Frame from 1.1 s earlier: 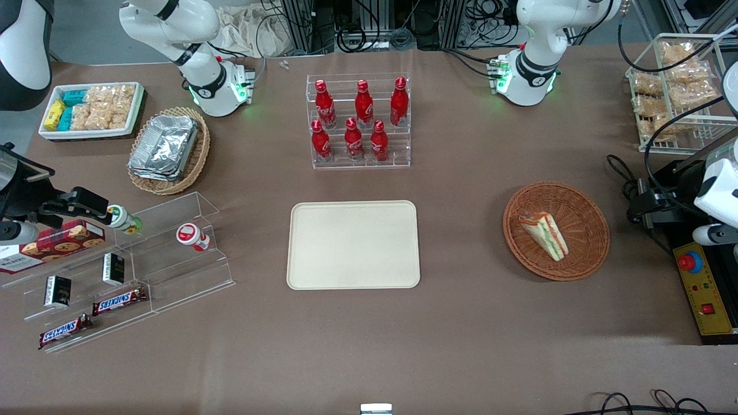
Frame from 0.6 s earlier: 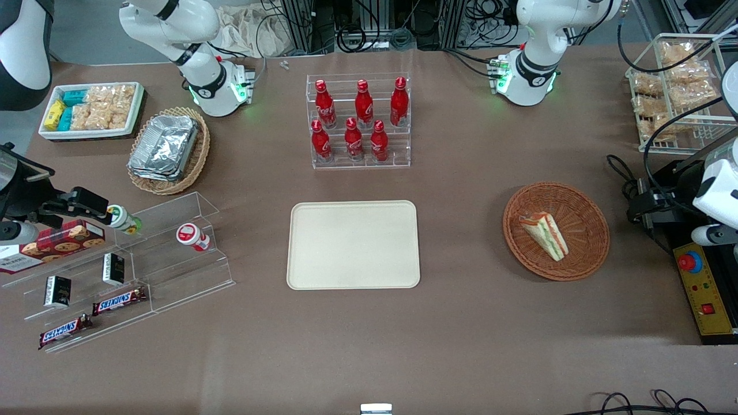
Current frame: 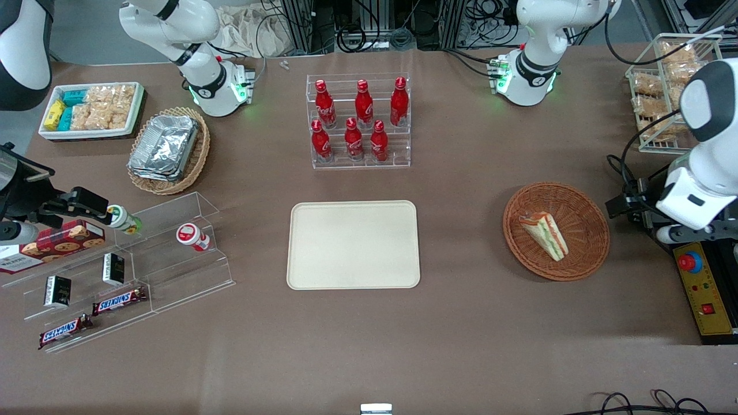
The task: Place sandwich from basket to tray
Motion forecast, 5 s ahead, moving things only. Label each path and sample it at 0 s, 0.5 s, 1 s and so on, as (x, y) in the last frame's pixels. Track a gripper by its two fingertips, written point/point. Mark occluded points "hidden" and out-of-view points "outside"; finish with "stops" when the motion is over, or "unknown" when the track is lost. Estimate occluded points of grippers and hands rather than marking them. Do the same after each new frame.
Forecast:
triangular sandwich: (545, 235) (545, 235) (545, 235) (545, 235) (545, 235) (546, 235) (549, 232) (551, 229) (552, 225) (480, 230) (423, 238)
gripper: (611, 215)/(652, 210) (582, 216)/(617, 206) (554, 222)/(583, 209) (539, 230)/(565, 215) (535, 231)/(557, 217) (540, 228)/(548, 222) (551, 224)/(554, 221) (570, 215)/(573, 213) (546, 208)/(550, 206) (470, 203)/(475, 202) (413, 223)/(417, 223)

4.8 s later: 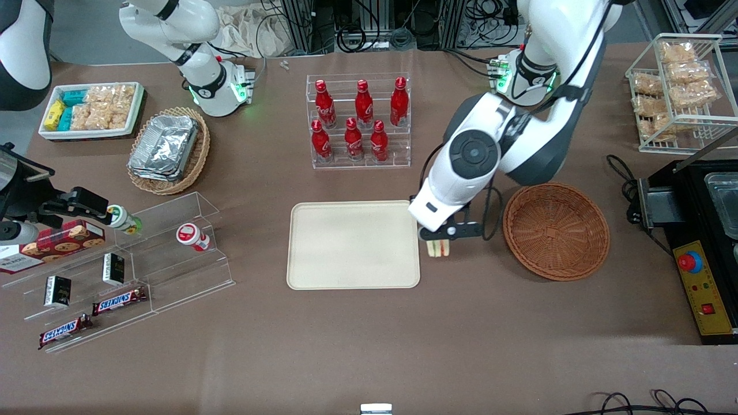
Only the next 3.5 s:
triangular sandwich: (438, 233) (406, 243) (399, 244) stops
gripper: (431, 213)/(435, 212) (399, 228)/(403, 228) (396, 234)/(401, 234) (393, 236)/(420, 235) (443, 230)/(480, 224) (514, 227)/(554, 223) (590, 213)/(634, 218) (607, 213)/(653, 217)

